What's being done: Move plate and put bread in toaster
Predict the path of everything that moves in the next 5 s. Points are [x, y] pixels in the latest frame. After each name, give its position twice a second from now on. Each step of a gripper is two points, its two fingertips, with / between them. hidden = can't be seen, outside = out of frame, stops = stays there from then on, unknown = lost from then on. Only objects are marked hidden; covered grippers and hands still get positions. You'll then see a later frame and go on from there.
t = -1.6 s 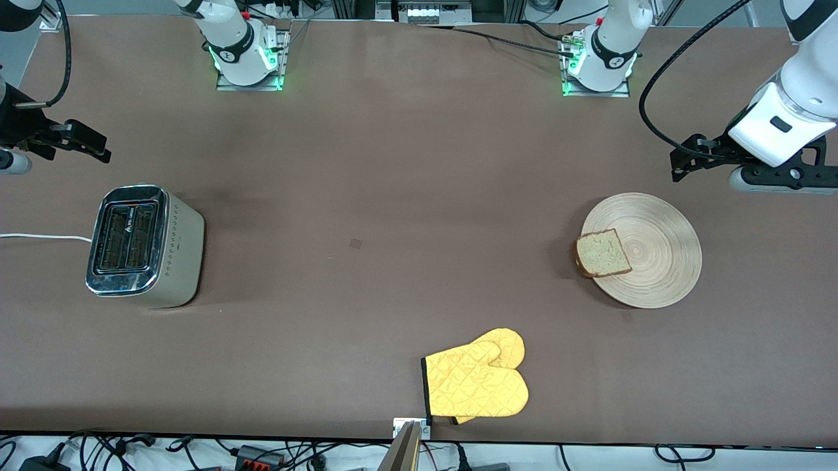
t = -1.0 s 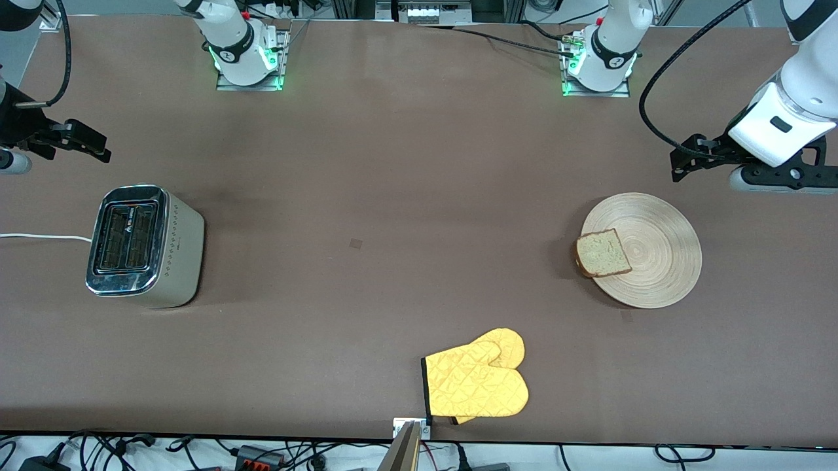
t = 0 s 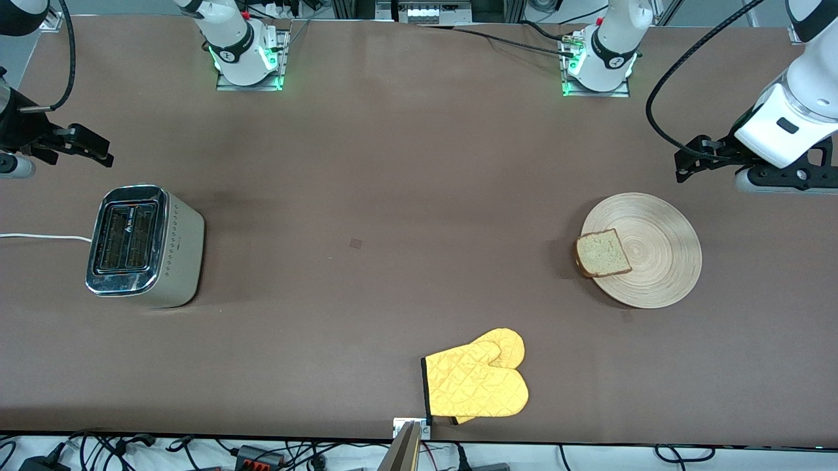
robot's left gripper: [680, 178]/[734, 179] [684, 181]/[737, 181] [703, 195]/[751, 190] [733, 224]/[773, 214] [725, 243]/[747, 237] [715, 248]/[721, 249] [702, 250]/[704, 256] [692, 249]/[693, 254] [687, 245]/[688, 251] [683, 246]/[683, 249] [689, 242]/[689, 244]

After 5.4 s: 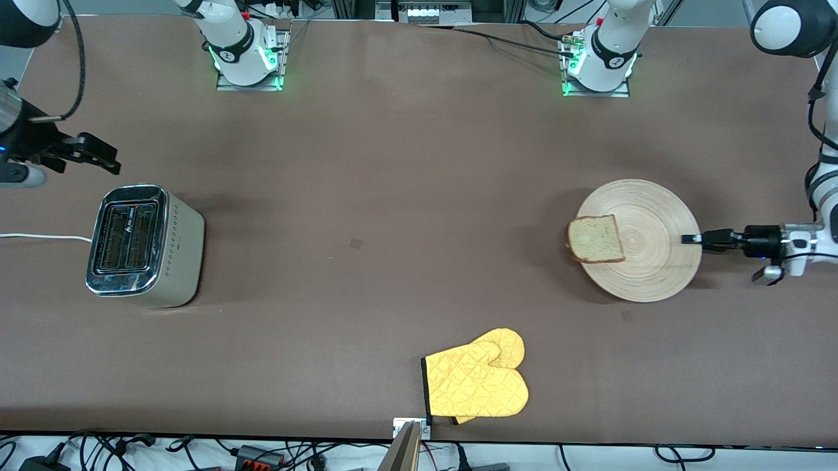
round wooden plate: [638, 241] [578, 244] [510, 244] [458, 234] [450, 237] stops
slice of bread: [594, 239] [535, 239] [466, 238] [417, 229] stops
robot's left gripper: [681, 240]/[681, 241] [621, 248]/[621, 249] [552, 244]/[553, 245] [502, 239]/[503, 240] [496, 239]/[500, 243] [552, 244]/[561, 259] [607, 249]/[630, 266] [619, 239]/[657, 258] [636, 228]/[684, 248] [669, 209]/[725, 224] [692, 209]/[745, 212]
robot's right gripper: [68, 169]/[117, 170] [119, 186]/[166, 183] [132, 189]/[178, 185] [137, 196]/[183, 191] [184, 215]/[227, 209] [254, 223]/[290, 217] [311, 222]/[344, 220] [351, 223]/[381, 223] [365, 227]/[395, 228] [369, 229]/[397, 230] [376, 230]/[395, 231]

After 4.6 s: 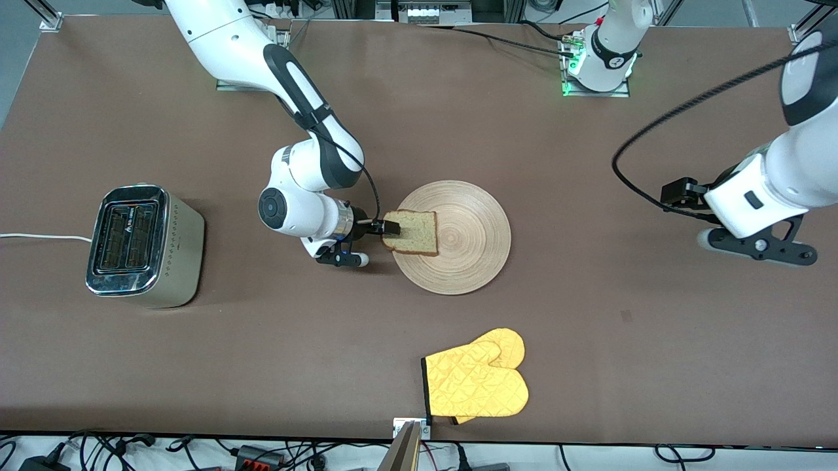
slice of bread: [410, 232] [411, 232] [410, 235] [351, 236] [244, 236] [153, 232] [108, 225] [111, 227] [113, 230] [117, 233] [122, 234]
robot's left gripper: [668, 206]/[723, 216] [702, 207]/[755, 208] [702, 187]/[755, 191] [697, 181]/[750, 187] stops
robot's right gripper: [370, 229]/[397, 230] [378, 230]/[394, 231] [390, 230]/[393, 230] [340, 233]/[343, 233] [217, 232]/[221, 232] [112, 225]/[117, 225] [80, 216]/[85, 216] [84, 223]/[89, 224] [89, 225]/[94, 225] [92, 232]/[97, 232] [105, 231]/[109, 232]

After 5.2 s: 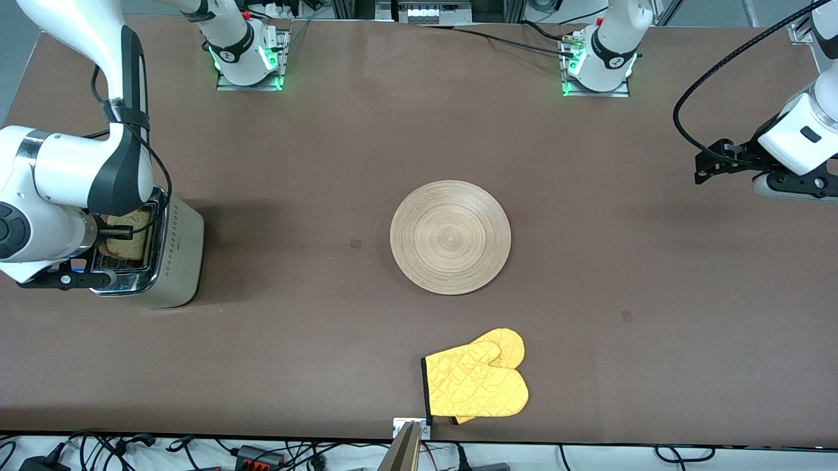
robot's right gripper: [107, 230]/[112, 230] [106, 227]/[111, 227] [86, 227]/[125, 226] [57, 222]/[113, 222] [78, 222]/[128, 225] [83, 223]/[133, 225] [45, 223]/[96, 224] [42, 218]/[93, 219] [36, 216]/[87, 218] [52, 205]/[101, 207] [58, 173]/[108, 174]

